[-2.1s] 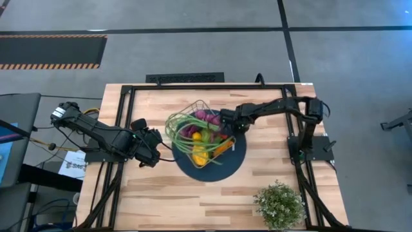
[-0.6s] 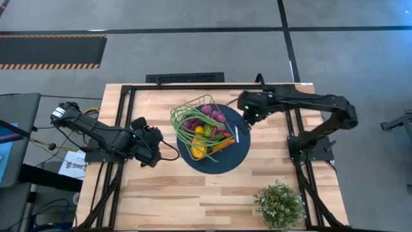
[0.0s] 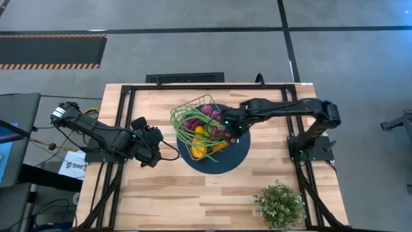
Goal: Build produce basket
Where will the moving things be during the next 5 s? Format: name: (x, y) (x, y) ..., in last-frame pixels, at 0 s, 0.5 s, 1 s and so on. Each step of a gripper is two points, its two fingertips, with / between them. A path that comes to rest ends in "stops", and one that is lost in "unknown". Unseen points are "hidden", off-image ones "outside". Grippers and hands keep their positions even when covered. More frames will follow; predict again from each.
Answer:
wire basket of produce: (203, 127) (203, 127) (200, 128) (205, 141) (207, 133) stops
round dark blue mat: (213, 139) (213, 139) (213, 139) (218, 140) (221, 137) stops
robot's left gripper: (156, 133)/(159, 141) (156, 133)/(159, 141) (156, 133)/(159, 141) (156, 133)/(159, 141) (155, 134)/(159, 142) (156, 125)/(161, 132) (175, 106)/(179, 112) (174, 107)/(177, 111) (179, 107)/(181, 112) (175, 108)/(176, 112) (178, 105)/(180, 110)
robot's right gripper: (233, 134)/(236, 130) (229, 139)/(235, 132) (231, 135)/(232, 134) (239, 130)/(239, 129) (239, 125)/(240, 123) (240, 126)/(242, 122) (243, 131)/(247, 127) (240, 136)/(248, 133) (233, 135)/(242, 136) (227, 144)/(236, 145) (235, 145)/(244, 147)

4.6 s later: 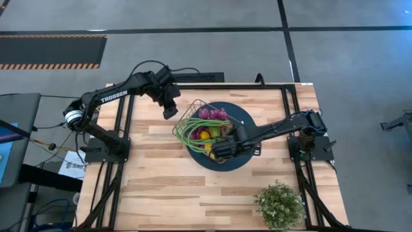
robot's left gripper: (176, 107)/(177, 112) (180, 107)/(181, 111) (181, 108)/(182, 112) (183, 113)/(185, 118) (186, 104)/(187, 109) (184, 105)/(184, 110) (184, 105)/(184, 110) (182, 107)/(182, 112) (181, 112)/(181, 117) stops
robot's right gripper: (230, 146)/(239, 147) (235, 144)/(244, 146) (234, 143)/(243, 145) (233, 143)/(241, 144) (233, 143)/(241, 145) (230, 145)/(237, 147) (235, 146)/(237, 147) (239, 143)/(240, 143) (240, 133)/(240, 133) (240, 132)/(241, 132) (235, 133)/(242, 130)

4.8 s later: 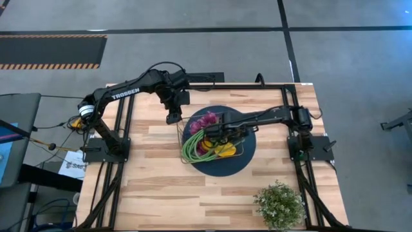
robot's left gripper: (181, 114)/(181, 120) (175, 111)/(174, 117) (152, 114)/(152, 114) (162, 132)/(162, 132) (164, 144)/(164, 144) (162, 149)/(162, 149) (161, 140)/(161, 140) (161, 137)/(161, 137) (161, 135)/(161, 135) (160, 131)/(160, 131) (160, 130)/(160, 130)
robot's right gripper: (239, 135)/(243, 133) (236, 119)/(240, 117) (269, 89)/(270, 89) (279, 108)/(279, 108) (277, 123)/(277, 123) (276, 129)/(276, 129) (275, 135)/(275, 135) (273, 138)/(273, 138) (272, 135)/(272, 135) (265, 128)/(265, 128) (259, 130)/(259, 130)

